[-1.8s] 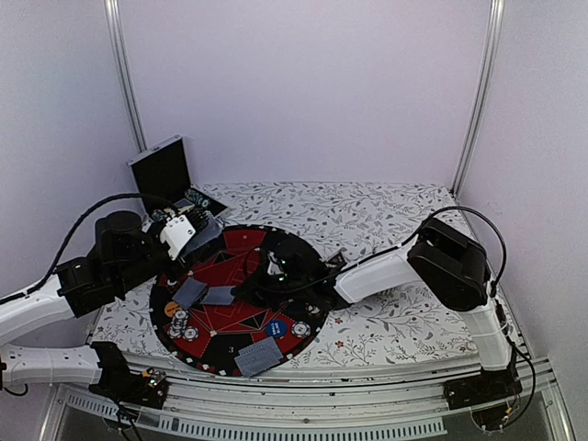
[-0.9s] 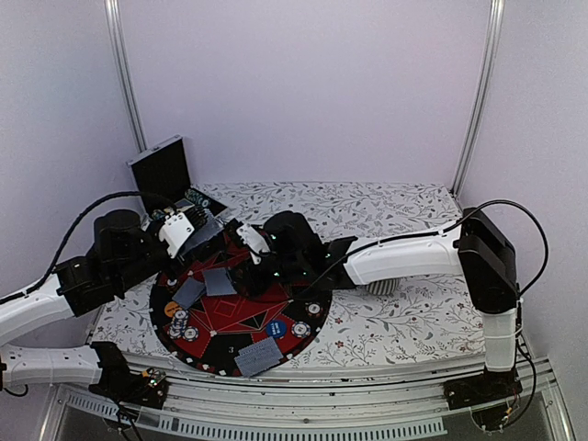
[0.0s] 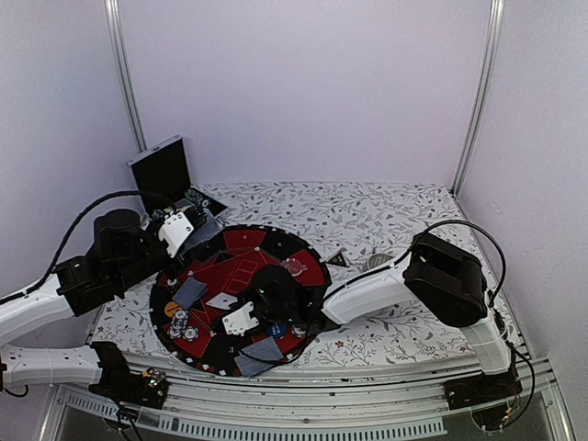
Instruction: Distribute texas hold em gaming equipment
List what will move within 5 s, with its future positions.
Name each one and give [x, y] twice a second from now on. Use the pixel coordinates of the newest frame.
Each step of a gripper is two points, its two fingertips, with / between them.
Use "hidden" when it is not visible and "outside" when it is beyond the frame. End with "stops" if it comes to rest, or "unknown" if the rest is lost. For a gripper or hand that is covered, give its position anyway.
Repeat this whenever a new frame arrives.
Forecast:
ace of diamonds playing card: [222, 301] [220, 310] [217, 319] stops
blue-backed card deck: [199, 233] [199, 233] [199, 233] [199, 233] [199, 233] [201, 236] [205, 241] [208, 246] [210, 253] stops
court playing card: [200, 232] [200, 232] [200, 232] [200, 232] [200, 232] [202, 234] [206, 239] [209, 244] [211, 251] [214, 252] [216, 251]
left gripper: [199, 220]/[205, 239] [199, 220]/[205, 239] [199, 220]/[205, 239] [199, 220]/[205, 239] [199, 220]/[205, 239] [201, 224]/[206, 242] [205, 230]/[209, 248] [209, 236]/[212, 254] [211, 244]/[213, 260] stops
right gripper: [235, 302]/[234, 300] [233, 312]/[232, 310] [229, 322]/[229, 319] [227, 325]/[229, 316] [226, 324]/[232, 311] [223, 305]/[232, 295] [220, 272]/[227, 268] [217, 239]/[223, 241] [208, 230]/[215, 239] [212, 234]/[217, 241] [218, 238]/[220, 242]

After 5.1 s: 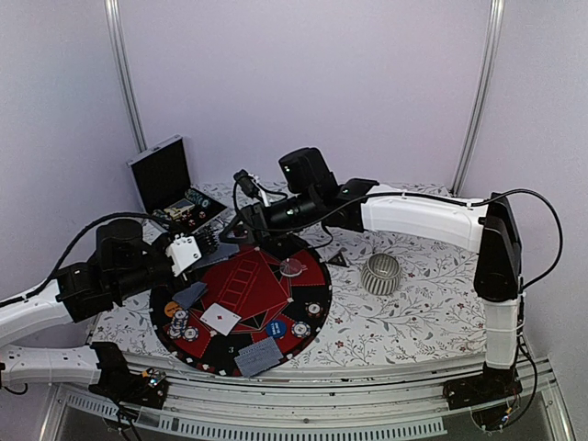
blue-backed card deck: [209, 255] [209, 255] [209, 255] [204, 245] [195, 233] stops
court playing card: [218, 251] [225, 245] [233, 236] [267, 211] [248, 259] [234, 289] [233, 297] [231, 303] stops
black two playing card: hidden hidden [210, 254] [205, 243] [196, 231] stops
left gripper: [213, 245]/[214, 262] [213, 245]/[214, 262] [213, 245]/[214, 262] [207, 234]/[211, 251] [197, 222]/[202, 240] stops
right gripper: [220, 237]/[221, 241] [227, 231]/[228, 233] [238, 217]/[239, 220] [271, 197]/[272, 200] [253, 258]/[253, 257] [243, 291]/[243, 288] [243, 300]/[243, 297] [239, 306]/[239, 303] [237, 308]/[238, 304] [235, 309]/[238, 301] [231, 312]/[231, 292]

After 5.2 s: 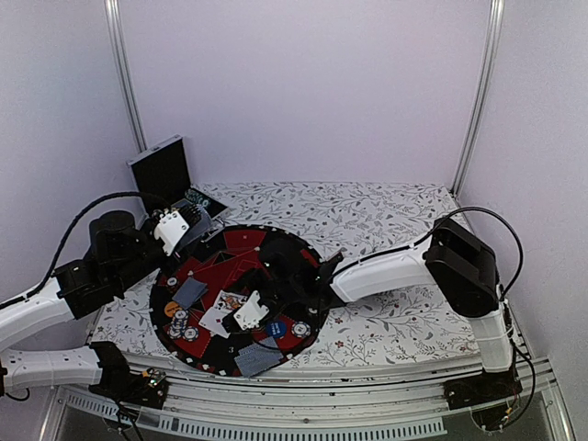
blue-backed card deck: [192, 230] [192, 230] [204, 243] [206, 251] [206, 253] [207, 253] [207, 253] [207, 253] [206, 252] [204, 246] [201, 239]
black two playing card: [193, 228] [193, 228] [205, 241] [207, 249] [208, 251] [210, 250] [213, 246] [212, 246] [215, 237] [236, 212] [247, 215]
blue-backed playing card: hidden hidden hidden hidden hidden hidden hidden hidden [207, 250] [205, 245] [202, 237]
left gripper: [194, 219]/[199, 237] [195, 219]/[199, 237] [205, 233]/[209, 250] [209, 241]/[211, 258] [210, 243]/[211, 259] [211, 243]/[212, 260] [211, 243]/[212, 259] [211, 243]/[212, 259] [211, 242]/[212, 259] [207, 236]/[210, 253] [202, 230]/[206, 246]
right gripper: [230, 313]/[226, 289] [246, 263]/[242, 247] [239, 202]/[245, 207] [205, 230]/[214, 237] [209, 235]/[215, 242] [217, 237]/[219, 241] [220, 234]/[222, 238] [222, 235]/[224, 238] [226, 222]/[227, 225] [247, 195]/[249, 198] [256, 206]/[257, 207]

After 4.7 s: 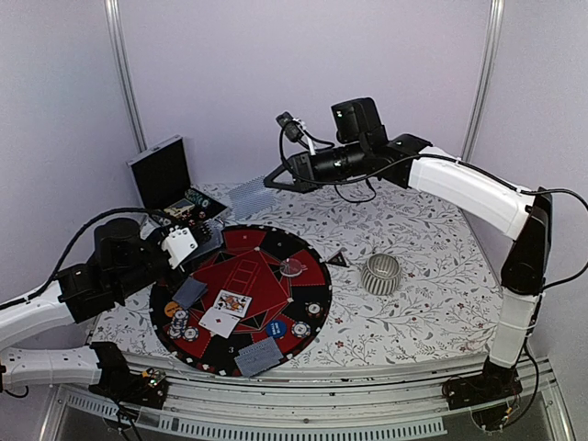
black two playing card: [253, 198] [242, 231] [235, 263] [236, 284] stops
left gripper: [205, 232]/[209, 249] [200, 227]/[204, 244] [197, 223]/[201, 240] [197, 223]/[201, 240] [197, 223]/[201, 240] [197, 223]/[201, 240] [197, 223]/[201, 240] [197, 224]/[202, 241] [202, 229]/[206, 246] [208, 236]/[210, 252] [210, 239]/[212, 256]
right gripper: [264, 182]/[266, 185] [249, 227]/[250, 227] [242, 266]/[242, 263] [248, 284]/[248, 280] [248, 287]/[250, 279] [247, 290]/[251, 278] [248, 295]/[249, 282] [255, 295]/[244, 277] [239, 231]/[236, 227] [214, 214]/[221, 219] [206, 232]/[214, 237]

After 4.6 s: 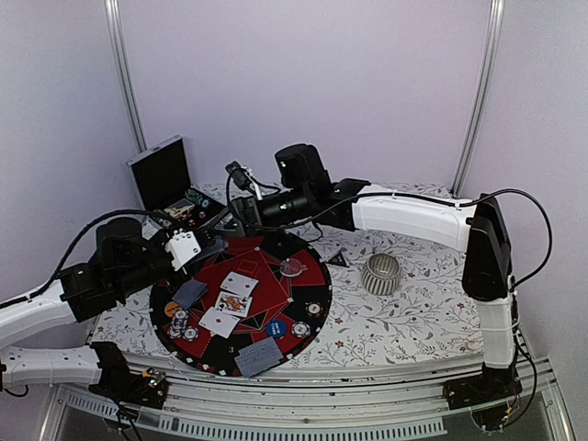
blue-backed playing card: [207, 246] [209, 247] [212, 248] [215, 243] [218, 240] [220, 237] [221, 234] [221, 233] [220, 232] stops
right gripper: [203, 229]/[213, 234] [208, 233]/[215, 238] [212, 237]/[216, 242] [217, 234]/[219, 238] [220, 231]/[222, 234] [223, 229]/[224, 232] [224, 225]/[225, 228] [221, 223]/[223, 227] [220, 223]/[222, 227] [219, 223]/[221, 227] [215, 224]/[218, 229]

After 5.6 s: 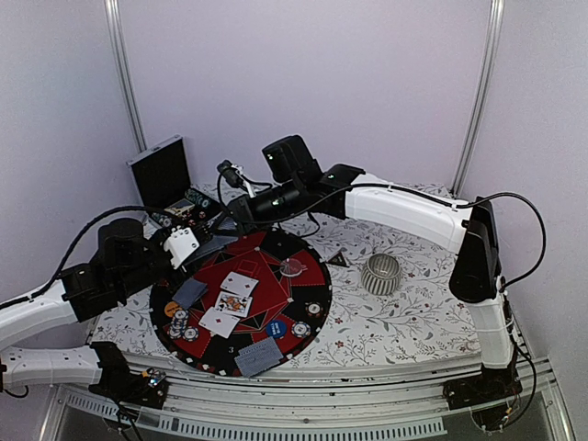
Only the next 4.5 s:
black triangular marker: [337, 260] [337, 260] [337, 260] [337, 260] [337, 260] [337, 260] [337, 260] [337, 260] [323, 257] [301, 273]
right gripper: [207, 227]/[214, 234] [206, 226]/[214, 233] [237, 193]/[243, 198] [268, 159]/[271, 163] [313, 232]/[325, 230] [326, 256]/[343, 254] [326, 259]/[345, 258] [328, 260]/[344, 259] [315, 257]/[330, 257] [293, 274]/[308, 274]

